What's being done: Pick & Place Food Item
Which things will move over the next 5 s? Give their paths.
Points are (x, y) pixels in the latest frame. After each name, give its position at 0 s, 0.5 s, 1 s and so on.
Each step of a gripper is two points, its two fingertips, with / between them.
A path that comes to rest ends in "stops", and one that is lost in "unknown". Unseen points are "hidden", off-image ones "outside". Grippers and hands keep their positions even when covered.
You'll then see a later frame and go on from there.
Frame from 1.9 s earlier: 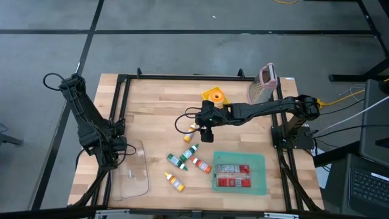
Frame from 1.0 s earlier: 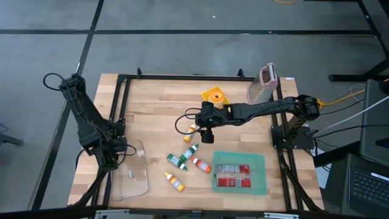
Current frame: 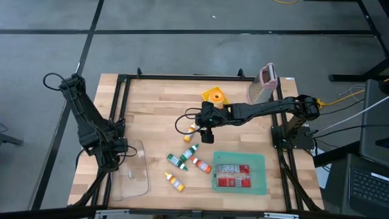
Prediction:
robot's left gripper: (119, 152)/(119, 159) (124, 148)/(124, 156) (140, 141)/(139, 149) (167, 114)/(169, 122) (187, 95)/(189, 102) (184, 93)/(186, 99) (184, 95)/(185, 101) (185, 100)/(186, 107) (187, 108)/(187, 115) stops
robot's right gripper: (196, 131)/(196, 119) (196, 131)/(196, 119) (196, 131)/(196, 119) (194, 114)/(199, 104) (219, 103)/(227, 95) (204, 130)/(209, 121) (197, 153)/(201, 144) (197, 170)/(199, 160) (201, 171)/(205, 161) (203, 169)/(207, 159) (202, 166)/(205, 159)

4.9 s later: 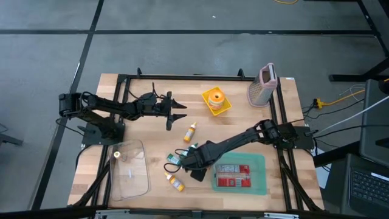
red food coloring bottle: hidden (202, 165) hidden hidden (189, 135) (186, 139) (184, 141) (183, 141) stops
robot's left gripper: (187, 108)/(187, 115) (187, 108)/(187, 115) (186, 108)/(186, 115) (175, 117)/(173, 125) (178, 131)/(175, 138) (179, 135)/(176, 141) (181, 136)/(177, 142) (182, 136)/(179, 142) (181, 140)/(178, 146) (183, 140)/(179, 146) (185, 137)/(181, 142)
robot's right gripper: (202, 166)/(206, 158) (203, 163)/(204, 161) (199, 149)/(200, 146) (198, 140)/(199, 137) (192, 140)/(193, 137) (189, 143)/(190, 140) stops

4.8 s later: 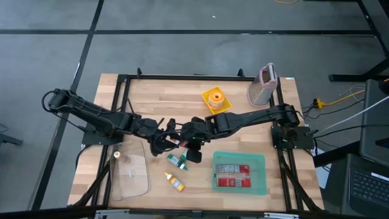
red food coloring bottle: (180, 143) (182, 143) (182, 142) (181, 141) (181, 141) (181, 141) (166, 148) (152, 154) (135, 162) hidden hidden
robot's left gripper: (184, 140)/(180, 146) (185, 134)/(181, 140) (184, 137)/(180, 143) (184, 139)/(181, 145) (184, 139)/(181, 143) (184, 138)/(181, 142) (178, 134)/(175, 137) (159, 135)/(157, 140) (135, 158)/(133, 163) (119, 167)/(119, 173) (115, 167)/(116, 172)
robot's right gripper: (186, 148)/(186, 145) (188, 148)/(189, 145) (189, 146)/(190, 143) (189, 145)/(189, 142) (189, 145)/(189, 142) (189, 146)/(190, 142) (190, 149)/(192, 138) (190, 146)/(191, 134) (189, 146)/(189, 133) (188, 151)/(188, 139) (187, 152)/(188, 140)

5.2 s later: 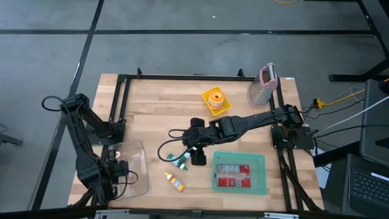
robot's left gripper: (116, 170)/(116, 175) (117, 169)/(117, 174) (118, 168)/(118, 173) (118, 168)/(119, 173) (120, 166)/(120, 175) (124, 165)/(124, 175) (146, 156)/(145, 166) (166, 143)/(163, 151) (174, 142)/(172, 150) (178, 128)/(176, 136) (158, 117)/(158, 126)
robot's right gripper: (187, 152)/(187, 140) (187, 154)/(187, 142) (186, 154)/(186, 142) (186, 155)/(186, 142) (186, 155)/(186, 142) (186, 155)/(186, 142) (184, 155)/(185, 142) (184, 155)/(185, 143) (193, 155)/(194, 143) (188, 143)/(196, 135) (188, 143)/(197, 136)

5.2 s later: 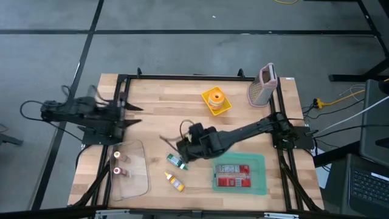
robot's left gripper: (144, 111)/(144, 120) (127, 115)/(124, 125) (126, 123)/(121, 132) (125, 125)/(120, 134) (125, 124)/(120, 134) (125, 124)/(120, 134) (125, 124)/(120, 134) (125, 124)/(120, 133) (139, 119)/(136, 129) (146, 123)/(143, 131) (151, 133)/(146, 140)
robot's right gripper: (185, 137)/(195, 132) (176, 133)/(185, 135) (170, 133)/(180, 135) (181, 135)/(192, 133) (188, 137)/(196, 131) (189, 138)/(197, 133) (194, 141)/(200, 137) (194, 139)/(197, 136) (174, 137)/(177, 133) (164, 147)/(166, 142) (165, 157)/(166, 152)

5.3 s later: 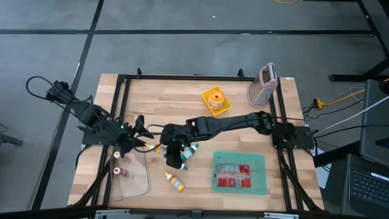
yellow food coloring bottle: (157, 148) (157, 148) (158, 149) (158, 150) (158, 150) (158, 151) (158, 151) (148, 155) (139, 160) (133, 166) hidden
robot's left gripper: (154, 138)/(149, 145) (153, 144)/(147, 150) (155, 147)/(150, 152) (155, 147)/(151, 151) (157, 147)/(152, 151) (156, 147)/(153, 151) (156, 147)/(153, 150) (149, 146)/(146, 149) (137, 155)/(133, 158) (128, 164)/(124, 168) (123, 181)/(120, 185)
robot's right gripper: (165, 157)/(166, 152) (165, 157)/(166, 151) (164, 156)/(165, 151) (164, 157)/(165, 152) (165, 158)/(166, 153) (165, 159)/(166, 153) (165, 160)/(166, 153) (168, 160)/(170, 149) (173, 145)/(175, 135) (171, 143)/(173, 133) (170, 147)/(171, 137)

